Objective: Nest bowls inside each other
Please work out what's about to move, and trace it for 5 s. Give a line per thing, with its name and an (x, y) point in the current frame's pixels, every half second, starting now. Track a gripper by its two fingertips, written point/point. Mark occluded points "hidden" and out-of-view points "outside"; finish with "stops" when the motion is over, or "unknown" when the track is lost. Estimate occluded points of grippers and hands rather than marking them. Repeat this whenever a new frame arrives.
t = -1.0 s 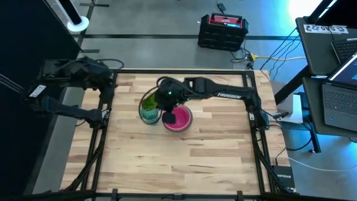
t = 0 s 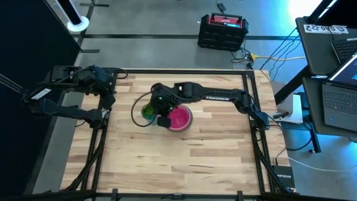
robot's left gripper: (114, 87)/(116, 92) (114, 87)/(116, 92) (114, 87)/(116, 92) (114, 87)/(116, 92) (114, 87)/(116, 92) (135, 101)/(135, 101) (129, 110)/(129, 110) (136, 109)/(136, 109) (142, 110)/(142, 110) (145, 117)/(145, 117) (133, 113)/(133, 113)
robot's right gripper: (155, 113)/(155, 113) (156, 114)/(156, 113) (156, 115)/(156, 112) (155, 116)/(155, 111) (154, 116)/(155, 111) (181, 124)/(181, 124) (217, 115)/(217, 115) (221, 119)/(221, 119) (217, 121)/(217, 121) (216, 124)/(216, 124) (215, 121)/(215, 121)

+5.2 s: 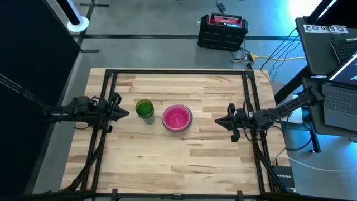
robot's right gripper: (215, 121)/(215, 121) (217, 119)/(217, 119) (217, 122)/(217, 122) (217, 123)/(217, 123) (215, 117)/(215, 117) (221, 111)/(221, 111) (224, 108)/(224, 108) (220, 111)/(220, 111) stops

